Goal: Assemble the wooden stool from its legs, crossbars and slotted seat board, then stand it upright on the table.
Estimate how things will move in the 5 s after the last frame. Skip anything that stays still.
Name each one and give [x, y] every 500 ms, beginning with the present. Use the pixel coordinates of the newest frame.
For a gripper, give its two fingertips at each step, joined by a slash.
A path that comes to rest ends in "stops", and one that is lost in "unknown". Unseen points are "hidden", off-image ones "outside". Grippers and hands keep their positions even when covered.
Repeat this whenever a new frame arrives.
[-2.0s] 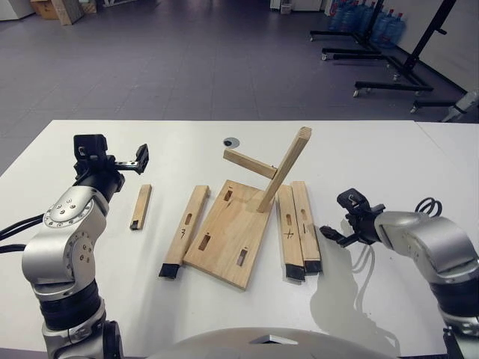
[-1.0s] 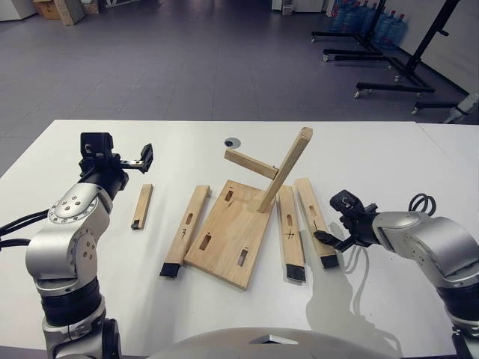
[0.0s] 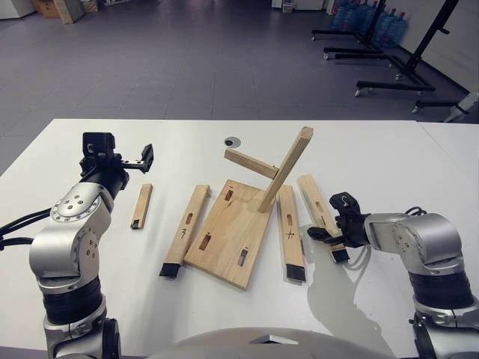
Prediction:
wooden leg marked 1: [323, 218] [325, 219] [326, 114] [326, 9] [287, 76] [247, 144] [230, 173] [229, 176] [227, 179] [222, 182] [197, 180]
left gripper: [100, 144]/[152, 145] [88, 142]/[139, 142] outside outside outside [225, 111]/[223, 126] [225, 114]/[224, 127] [225, 119]/[225, 131] [224, 123]/[225, 134] [222, 132]/[219, 138] [212, 152]/[203, 149]
right gripper: [308, 231]/[334, 218] [320, 232]/[335, 226] outside outside outside [246, 206]/[257, 193] [245, 208]/[255, 194] [242, 211]/[253, 197] [241, 209]/[250, 196] [250, 194]/[254, 186] [281, 227]/[282, 205]

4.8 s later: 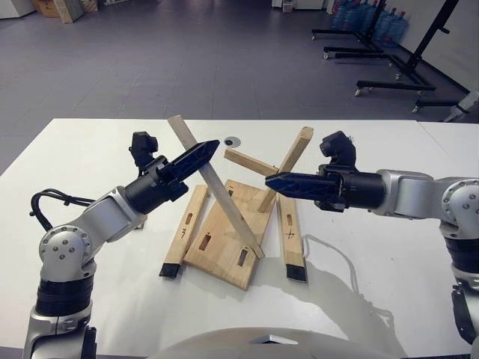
wooden leg marked 1: [216, 186] [190, 167] [187, 158] [192, 155] [197, 153] [201, 154] [192, 154] [189, 157] [197, 163] [206, 168] [202, 165]
slotted wooden seat board: [230, 233] [230, 233] [230, 233] [239, 235] [254, 237] [265, 236] [269, 234] stops
wooden leg marked 2: [286, 168] [286, 168] [286, 168] [286, 166] [286, 162] [282, 156] [279, 153] stops
wooden leg marked 4: [290, 233] [290, 233] [290, 233] [292, 233] [296, 233] [304, 230] [308, 228] stops
left gripper: [219, 141]/[213, 143] [208, 145]/[197, 139] [208, 139]/[196, 133] [212, 136]/[200, 130] [215, 130]/[204, 125] [217, 128]/[207, 125] [204, 128]/[195, 125] [198, 132]/[190, 129] [201, 139]/[196, 135] [211, 145]/[206, 141] [210, 144]/[204, 139]
right gripper: [265, 182]/[266, 178] [268, 251]/[267, 211] [238, 263]/[240, 214] [240, 265]/[238, 218] [266, 271]/[253, 226] [289, 265]/[274, 222] [281, 230]/[278, 188] [269, 210]/[273, 168] [266, 209]/[271, 168] [263, 208]/[268, 168] [260, 207]/[266, 167]

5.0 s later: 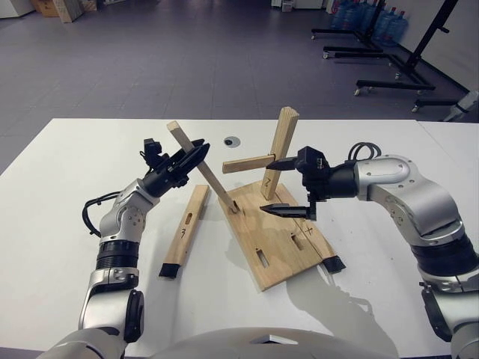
left gripper: [210, 144]/[204, 139] [214, 143]/[209, 138] [215, 145]/[209, 139] [214, 147]/[209, 142] [219, 147]/[212, 140] [221, 147]/[214, 139] [222, 149]/[215, 141] [221, 149]/[214, 141] stops
right gripper: [260, 207]/[266, 167] [258, 208]/[264, 168] [257, 208]/[263, 168] [256, 209]/[262, 168] [255, 208]/[261, 168] [254, 208]/[261, 168] [253, 209]/[260, 168] stops

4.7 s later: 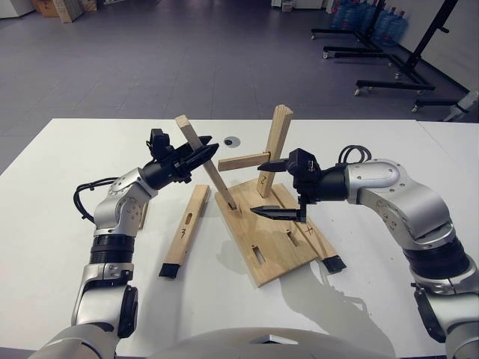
wooden leg marked 1: [205, 161] [206, 162] [207, 163] [211, 164] [214, 163] [217, 162] [214, 159] [216, 161] [218, 162] [224, 168] [228, 175]
slotted wooden seat board: [264, 231] [264, 231] [264, 231] [264, 231] [266, 231] [267, 230] [264, 229] [266, 231] [266, 232] [268, 238] [272, 242]
wooden leg marked 2: [275, 150] [275, 150] [275, 150] [276, 150] [279, 150] [281, 150] [278, 149] [279, 151] [280, 152] [288, 159] [295, 162]
plain wooden crossbar: [244, 162] [244, 162] [244, 162] [245, 161] [247, 161] [250, 160] [247, 159] [248, 162] [249, 163] [254, 171] [260, 177]
left gripper: [219, 144]/[212, 136] [220, 147]/[213, 139] [222, 150]/[215, 141] [227, 154]/[220, 144] [231, 154]/[224, 144] [234, 154]/[228, 143] [231, 149]/[225, 140] [233, 150]/[227, 141] [236, 153]/[231, 141] [242, 164]/[237, 150] [247, 175]/[242, 160]
right gripper: [250, 209]/[257, 168] [250, 210]/[257, 169] [250, 210]/[257, 169] [248, 209]/[255, 169] [245, 208]/[253, 167] [242, 207]/[251, 166] [242, 207]/[251, 166] [241, 206]/[251, 165] [240, 205]/[250, 164] stops

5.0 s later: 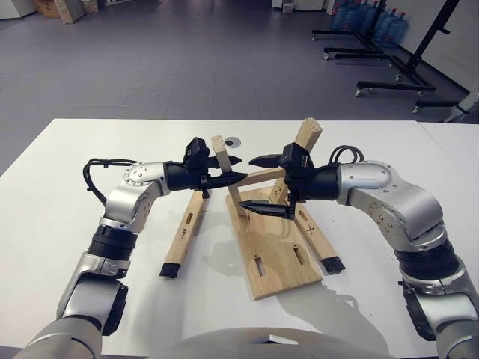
wooden leg marked 1: [228, 175] [225, 169] [222, 165] stops
slotted wooden seat board: [272, 242] [269, 232] [267, 226] stops
wooden leg marked 2: [295, 162] [288, 153] [283, 148] stops
plain wooden crossbar: [260, 177] [255, 170] [252, 164] stops
left gripper: [247, 175]/[242, 160] [244, 168]/[238, 154] [240, 166]/[230, 150] [232, 152]/[214, 131] [232, 112]/[204, 93] [244, 75]/[210, 71] [255, 43]/[216, 51] [253, 30]/[213, 36] [212, 37]/[171, 37] [164, 191]/[121, 192] [167, 201]/[127, 201]
right gripper: [238, 203]/[249, 162] [238, 202]/[249, 162] [239, 201]/[249, 161] [238, 200]/[249, 160] [237, 198]/[249, 159] [235, 197]/[248, 157] [234, 196]/[248, 156] [235, 195]/[248, 155] [252, 198]/[268, 162] [321, 224]/[345, 202] [317, 216]/[343, 195]

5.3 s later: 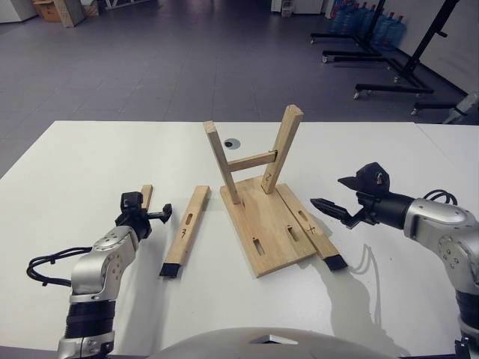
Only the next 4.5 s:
black-tipped wooden crossbar: [141, 206] [141, 206] [138, 206] [123, 174] [159, 63] [227, 39] [246, 125] [252, 129] [256, 129] [257, 130]
left gripper: [169, 204]/[130, 203] [152, 211]/[133, 210] [142, 210]/[131, 209] [128, 179]/[117, 178] [165, 76]/[145, 73] [231, 55]/[210, 47] [249, 140]/[231, 133] [255, 144]/[238, 136] [258, 144]/[241, 136] [259, 144]/[242, 136]
right gripper: [310, 200]/[338, 180] [305, 197]/[332, 181] [304, 188]/[332, 174] [313, 173]/[343, 161] [312, 89]/[336, 100] [274, 0]/[284, 44] [262, 58]/[272, 99] [257, 90]/[267, 123] [253, 97]/[262, 119] [252, 101]/[259, 116]

